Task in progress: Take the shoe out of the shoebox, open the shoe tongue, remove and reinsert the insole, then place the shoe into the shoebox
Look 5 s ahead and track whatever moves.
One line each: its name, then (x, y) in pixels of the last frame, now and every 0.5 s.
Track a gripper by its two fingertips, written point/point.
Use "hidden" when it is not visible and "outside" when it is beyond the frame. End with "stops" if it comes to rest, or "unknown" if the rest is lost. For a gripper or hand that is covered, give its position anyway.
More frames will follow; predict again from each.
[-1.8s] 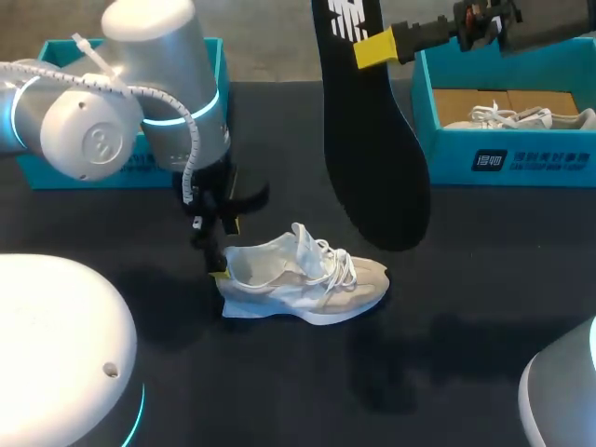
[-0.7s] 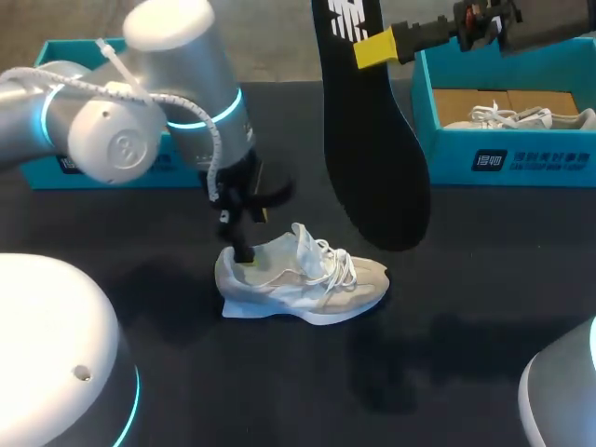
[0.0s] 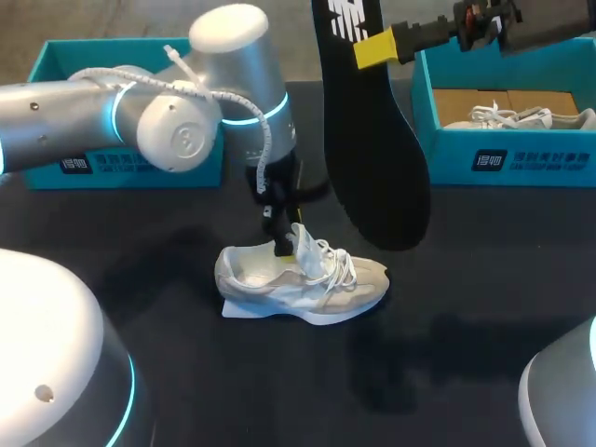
white and beige sneaker: (301, 281) (301, 281) (301, 278) (299, 280) (292, 267) (296, 260) (298, 253) (297, 248) (302, 253) (312, 259) (317, 265)
robot's left gripper: (295, 224)/(290, 258) (296, 239)/(293, 261) (294, 254)/(294, 256) (291, 256)/(291, 258) (289, 242)/(288, 244) (303, 234)/(301, 235) (308, 234)/(306, 234) (314, 234)/(312, 233) (320, 241)/(318, 240) (328, 247)/(326, 247) (333, 257)/(331, 257)

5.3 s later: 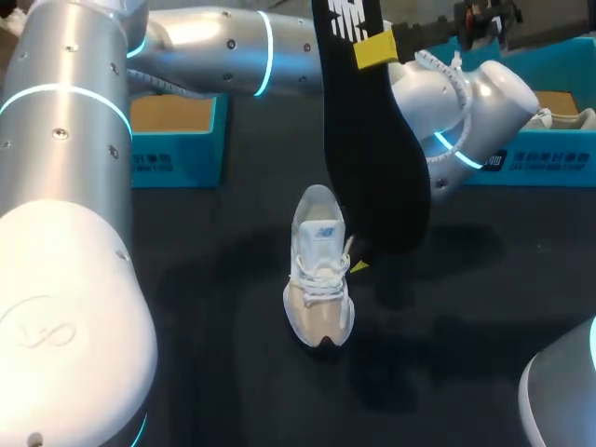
black and blue insole: (368, 118) (368, 118) (368, 118) (368, 118) (370, 115) (374, 111) (377, 106) (395, 81) (399, 96) (398, 102) (371, 100)
robot's left gripper: (344, 266)/(328, 257) (360, 253)/(320, 239) (355, 216)/(311, 210) (355, 186)/(305, 187) (348, 160)/(295, 170) (346, 155)/(294, 175) (346, 124)/(298, 155) (335, 94)/(293, 134) (321, 71)/(289, 118) (299, 64)/(282, 114) (291, 67)/(289, 117)
robot's right gripper: (357, 58)/(357, 58) (357, 58)/(357, 58) (357, 58)/(357, 58) (357, 58)/(357, 58) (357, 58)/(357, 58) (357, 58)/(357, 58) (368, 36)/(368, 36) outside/(394, 0) (400, 26)/(400, 27) (397, 47)/(397, 49) (372, 47)/(372, 48)

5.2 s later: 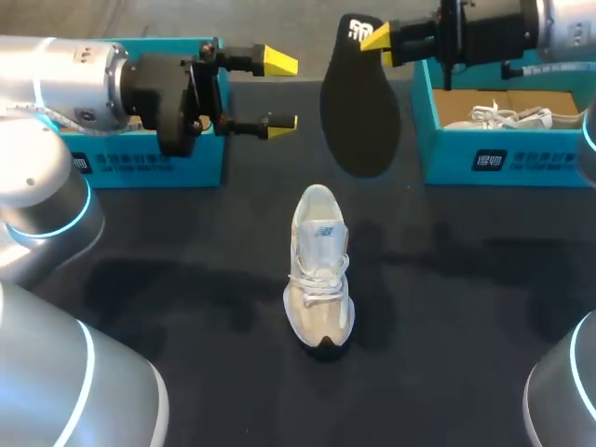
black and blue insole: (360, 99) (330, 103) (318, 106) (316, 98) (309, 93) (302, 89) (298, 91) (297, 89) (295, 86) (290, 84) (284, 81)
robot's left gripper: (297, 71)/(296, 120) (309, 68)/(309, 115) (312, 85)/(312, 98) (312, 87)/(313, 90) (304, 81)/(304, 84) (297, 79)/(297, 82) (294, 81)/(294, 84) (294, 81)/(294, 84) (293, 79)/(293, 83) (284, 76)/(284, 81) (276, 81)/(276, 85)
robot's right gripper: (360, 48)/(361, 50) (329, 56)/(329, 57) (320, 59)/(320, 61) (322, 44)/(326, 69) (341, 41)/(347, 94) (382, 64)/(385, 115) (409, 84)/(408, 135) stops

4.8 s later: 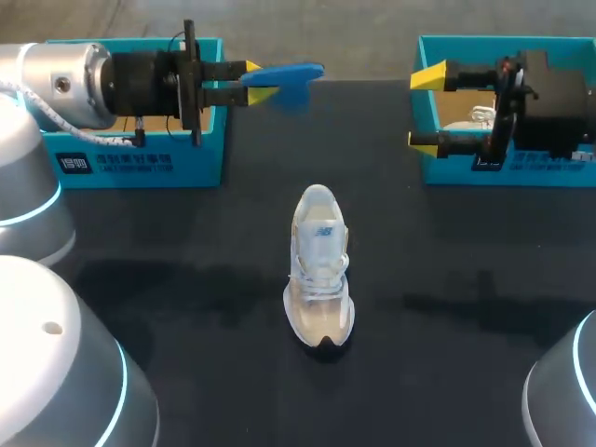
black and blue insole: (286, 84) (282, 77) (284, 80) (288, 90) (292, 101) (297, 112) (299, 119) stops
robot's left gripper: (278, 80)/(278, 85) (277, 80)/(277, 84) (278, 77)/(278, 80) (281, 81)/(280, 81) (286, 83)/(285, 81) (292, 92)/(292, 89) (295, 97)/(295, 94) stops
robot's right gripper: (410, 85)/(409, 136) (410, 85)/(409, 136) (410, 85)/(409, 136) (410, 85)/(409, 136) (406, 90)/(409, 139) (392, 52)/(412, 103) (371, 30)/(410, 80) (347, 15)/(403, 58) (322, 2)/(391, 34) outside/(373, 17) (272, 5)/(352, 12)

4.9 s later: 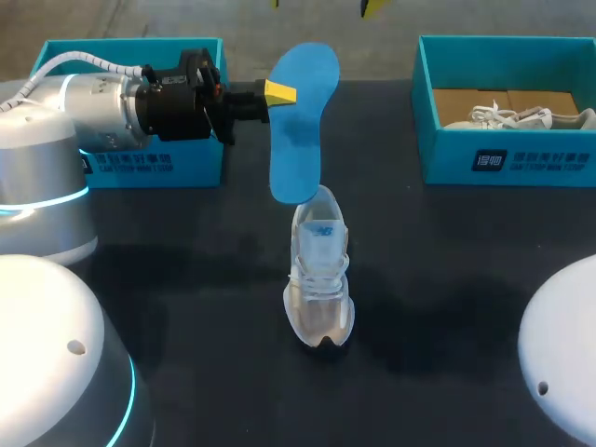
robot's right gripper: (278, 4)/(358, 14) (263, 7)/(342, 7) (257, 2)/(337, 2) (269, 4)/(349, 13) (313, 13)/(390, 31) (335, 25)/(406, 50) (361, 48)/(423, 80) (373, 72)/(419, 109) (377, 90)/(405, 129) (397, 103)/(402, 145) (405, 109)/(393, 150)

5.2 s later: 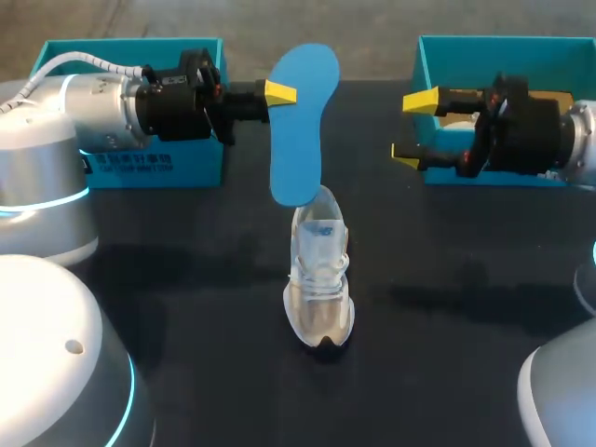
black and blue insole: (301, 122) (301, 122) (302, 121) (299, 110) (295, 95) (293, 87) (293, 83) (294, 89) (294, 104) (297, 109) (300, 111)
robot's left gripper: (296, 98)/(295, 95) (296, 98)/(295, 95) (296, 98)/(296, 95) (295, 97)/(294, 96) (289, 94)/(288, 95) (287, 88)/(287, 91) (288, 93)/(287, 97) (288, 91)/(288, 95) (290, 101)/(289, 105) (292, 106)/(292, 110) (295, 107)/(294, 110)
robot's right gripper: (403, 106)/(393, 148) (400, 98)/(392, 141) (401, 98)/(392, 141) (401, 98)/(393, 141) (401, 97)/(393, 141) (400, 97)/(392, 141) (401, 97)/(392, 141) (401, 97)/(393, 141) (401, 97)/(393, 141) (396, 93)/(388, 139) (368, 87)/(364, 135)

